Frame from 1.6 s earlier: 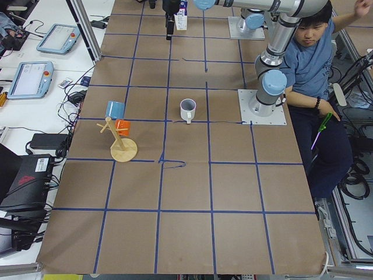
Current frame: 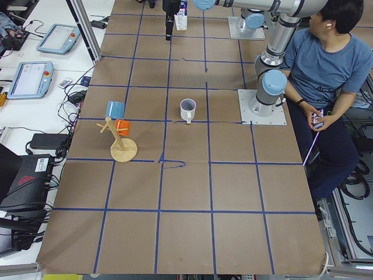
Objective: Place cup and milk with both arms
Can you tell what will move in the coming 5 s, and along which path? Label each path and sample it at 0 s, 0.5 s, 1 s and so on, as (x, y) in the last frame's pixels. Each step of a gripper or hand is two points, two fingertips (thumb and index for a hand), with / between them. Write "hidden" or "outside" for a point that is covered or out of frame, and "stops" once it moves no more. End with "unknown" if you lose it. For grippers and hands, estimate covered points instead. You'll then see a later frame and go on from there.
white mug: (188, 110) (188, 110) (188, 110) (188, 110) (188, 110) (187, 110) (186, 109) (183, 101) (178, 87) (179, 67) (184, 62)
left gripper: (168, 41)/(168, 37) (169, 42)/(169, 38) (171, 49)/(171, 45) (175, 68)/(176, 64) (180, 88)/(180, 83) (184, 103)/(183, 99) (184, 103)/(184, 99) (182, 96)/(182, 92) (178, 81)/(178, 78) (179, 61)/(178, 58) (184, 56)/(183, 53)
hand on the left: (321, 115)/(316, 125) (320, 111)/(318, 122) (319, 110)/(319, 121) (319, 113)/(316, 122) (318, 117)/(314, 123) (318, 120)/(312, 124) stops
hand on the right: (315, 120)/(314, 129) (322, 115)/(319, 126) (326, 112)/(323, 123) (325, 112)/(322, 124) (324, 111)/(322, 124) (323, 111)/(321, 124) (326, 111)/(323, 121) (327, 112)/(323, 120) (327, 113)/(321, 123) stops

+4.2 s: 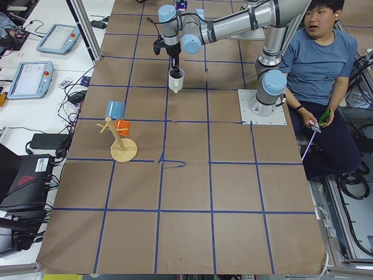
white mug: (176, 80) (181, 65) (186, 60) (191, 55) stops
blue and white milk carton: (181, 15) (181, 15) (181, 15) (181, 15) (181, 15) (180, 15) (178, 20) (178, 26) (183, 32) (187, 36) (188, 37)
left gripper: (175, 73)/(175, 71) (181, 58)/(181, 56) (186, 54)/(186, 51) (192, 49)/(191, 46) (187, 43)/(186, 40) (177, 38)/(177, 35) (174, 42)/(175, 39) (177, 44)/(177, 41) (179, 45)/(180, 41) stops
right gripper: outside outside outside outside outside (180, 4)/(180, 1) (178, 9)/(178, 5) (178, 15)/(178, 11) (183, 20)/(183, 17) (188, 24)/(188, 20) (189, 25)/(189, 22)

